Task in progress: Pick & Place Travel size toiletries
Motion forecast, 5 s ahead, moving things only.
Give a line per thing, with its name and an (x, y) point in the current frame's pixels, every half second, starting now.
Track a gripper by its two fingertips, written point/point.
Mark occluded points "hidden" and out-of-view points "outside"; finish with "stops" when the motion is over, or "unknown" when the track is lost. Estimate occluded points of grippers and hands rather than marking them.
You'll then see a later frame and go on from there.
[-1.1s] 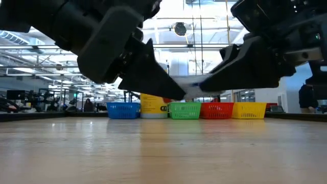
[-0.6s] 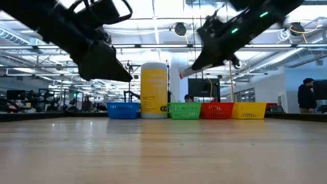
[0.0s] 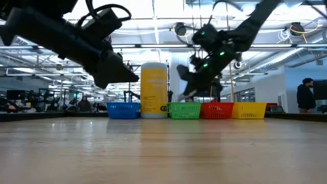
robot's left gripper: (132, 72)/(139, 80) (142, 69)/(148, 74) (141, 70)/(147, 74) (133, 65)/(137, 66) (101, 24)/(99, 21) (80, 24)/(80, 24) (74, 37)/(74, 36) stops
robot's right gripper: (188, 94)/(190, 95) (188, 106)/(190, 107) (186, 104)/(190, 105) (175, 84)/(182, 87) (210, 55)/(209, 60) (235, 55)/(233, 58) (243, 47)/(241, 49) (270, 30)/(270, 30) (299, 11)/(299, 11) (293, 15)/(292, 15) (274, 31)/(274, 31)

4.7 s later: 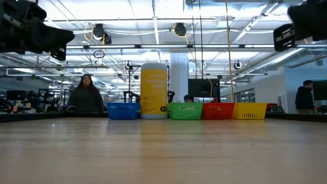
robot's left gripper: (75, 36)/(73, 35) (74, 36)/(74, 35) (75, 35)/(74, 34) (75, 35)/(74, 34) (74, 35)/(74, 35) (75, 42)/(74, 42) (83, 46)/(82, 45) stops
robot's right gripper: (293, 21)/(292, 21) (270, 33)/(270, 34) (261, 50)/(260, 50) stops

